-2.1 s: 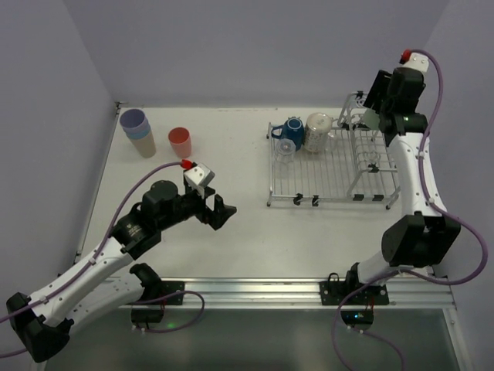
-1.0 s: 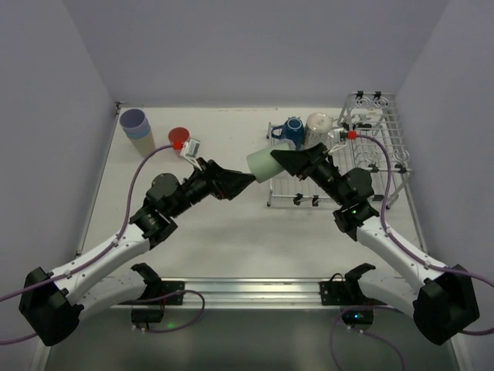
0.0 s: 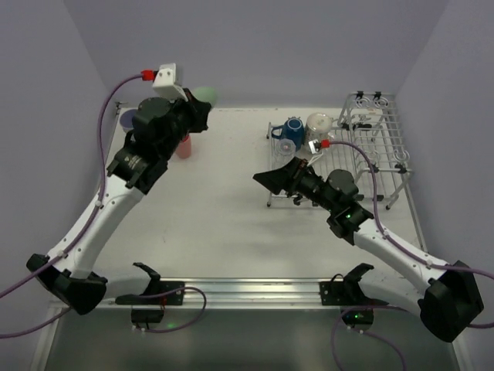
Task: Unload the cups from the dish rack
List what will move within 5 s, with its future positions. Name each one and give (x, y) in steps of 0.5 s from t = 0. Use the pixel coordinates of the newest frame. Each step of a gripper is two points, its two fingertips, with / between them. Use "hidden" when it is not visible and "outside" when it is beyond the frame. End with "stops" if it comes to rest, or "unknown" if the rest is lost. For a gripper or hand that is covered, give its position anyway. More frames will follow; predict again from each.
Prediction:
light green cup: (202, 99) (178, 127) (178, 132) (176, 136) (175, 135) (175, 130) (175, 129) hidden (175, 129) stops
robot's left gripper: (208, 106)/(209, 106) (187, 124)/(187, 124) (186, 127)/(186, 127) (184, 133)/(184, 133) (184, 134)/(185, 134) (178, 129)/(188, 128) (173, 119)/(196, 117) (193, 100)/(218, 109) (202, 180)/(221, 190) (208, 184)/(228, 199) (208, 184)/(228, 198)
robot's right gripper: (255, 176)/(264, 176) (264, 197)/(276, 192) (264, 200)/(277, 195) (263, 201)/(276, 197) (261, 202)/(275, 198) (261, 202)/(275, 197) (261, 197)/(275, 191) (271, 151)/(293, 145) (273, 140)/(300, 142) (276, 141)/(301, 146) (275, 146)/(299, 150)

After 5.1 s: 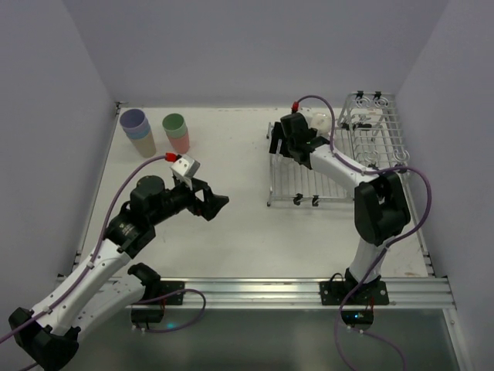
clear glass tumbler: (285, 151) (283, 160) (268, 169) (254, 180) (244, 153) (233, 127) (219, 136) (210, 140) stops
robot's left gripper: (208, 184)/(228, 198) (211, 186)/(230, 199) (234, 182)/(246, 190) (243, 183)/(248, 187) (245, 167)/(245, 167) (234, 127)/(235, 127) (217, 143)/(217, 143) (217, 142)/(219, 143) (210, 138)/(230, 143) (224, 97)/(251, 109) (200, 169)/(223, 182)
robot's right gripper: (276, 147)/(298, 151) (280, 153)/(298, 156) (271, 162)/(283, 163) (260, 176)/(263, 178) (257, 180)/(261, 183) (272, 190)/(286, 187) (276, 194)/(291, 190) (273, 196)/(289, 192) (275, 193)/(292, 190) (275, 164)/(297, 166) (277, 131)/(303, 139)

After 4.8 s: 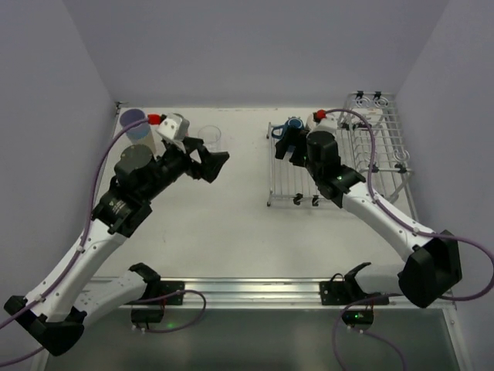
dark blue mug: (290, 134) (290, 134) (290, 134) (290, 134) (289, 134) (289, 141) (285, 146) (284, 141) (284, 138) (281, 135) (279, 134)
robot's left gripper: (203, 140)/(228, 153) (197, 177)/(219, 190) (206, 184)/(227, 201) (211, 186)/(231, 203) (212, 187)/(232, 204) (213, 187)/(234, 204) (221, 187)/(241, 200) (243, 178)/(262, 186) (264, 156)/(283, 163) (266, 147)/(284, 153) (262, 147)/(281, 153)
robot's right gripper: (277, 144)/(302, 149) (278, 124)/(302, 134) (282, 126)/(304, 137) (282, 123)/(304, 135) (286, 119)/(302, 129) (285, 127)/(303, 135) (287, 135)/(306, 142) (288, 130)/(305, 139) (292, 123)/(303, 135) (290, 124)/(299, 135) (289, 123)/(296, 135)

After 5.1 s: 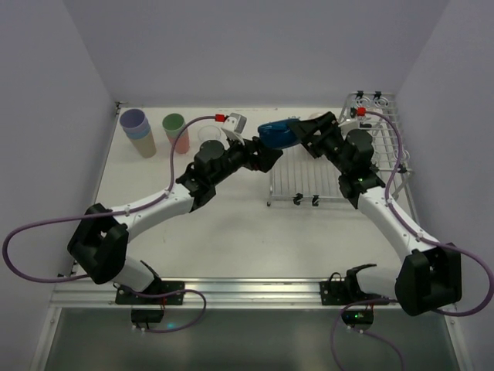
dark blue mug: (279, 134) (273, 134) (241, 142) (193, 165) (172, 181) (174, 178) stops
robot's left gripper: (262, 144)/(281, 151) (274, 142)/(277, 143) (256, 146)/(258, 147) (185, 169)/(187, 168) (181, 187)/(183, 187) (170, 179)/(188, 178) (163, 149)/(189, 147) (185, 172)/(206, 183) (202, 190)/(221, 207) (206, 193)/(225, 211) (207, 193)/(226, 210)
robot's right gripper: (289, 123)/(296, 134) (287, 123)/(290, 133) (282, 129)/(284, 140) (275, 157)/(291, 159) (276, 166)/(296, 165) (278, 166)/(299, 165) (281, 163)/(305, 164) (291, 130)/(319, 131) (309, 117)/(335, 120) (309, 119)/(334, 124) (308, 120)/(332, 126)

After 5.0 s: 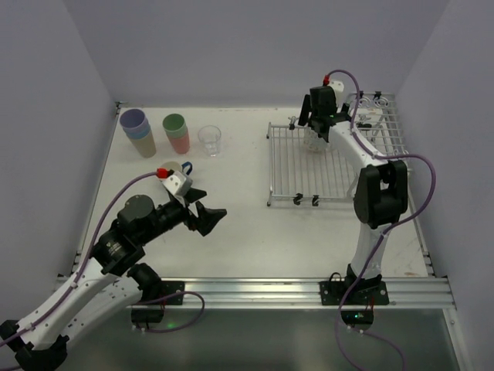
white patterned mug with orange interior: (318, 132) (317, 131) (307, 144) (301, 141) (291, 148) (282, 150) (269, 146) (248, 152) (221, 162) (219, 167) (220, 169)
robot's left gripper: (207, 193)/(226, 210) (204, 190)/(224, 206) (205, 189)/(225, 202) (235, 177)/(250, 186) (257, 162)/(270, 170) (266, 154)/(276, 162) (268, 155)/(269, 155) (252, 162)/(254, 162) (224, 168)/(226, 168) (228, 179)/(229, 179) (220, 170)/(237, 179)
robot's right gripper: (308, 120)/(332, 126) (306, 118)/(329, 123) (294, 131)/(318, 134) (296, 125)/(320, 132) (292, 134)/(309, 142) (287, 140)/(299, 148) (284, 135)/(292, 145) (281, 144)/(292, 151) (274, 164)/(291, 164) (284, 167)/(302, 163) (284, 169)/(302, 165)

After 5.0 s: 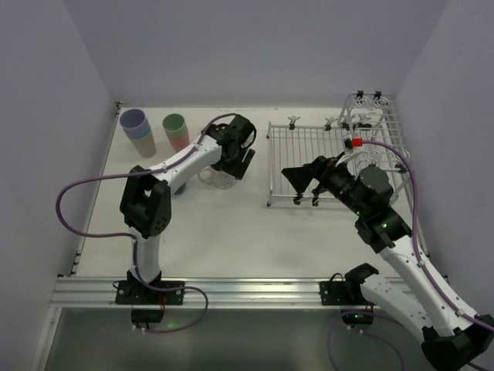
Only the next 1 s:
robot's left gripper: (220, 170)/(237, 179) (206, 144)/(234, 153) (148, 122)/(184, 129)
robot's right gripper: (284, 169)/(302, 165) (290, 169)/(309, 166) (340, 152)/(363, 149)

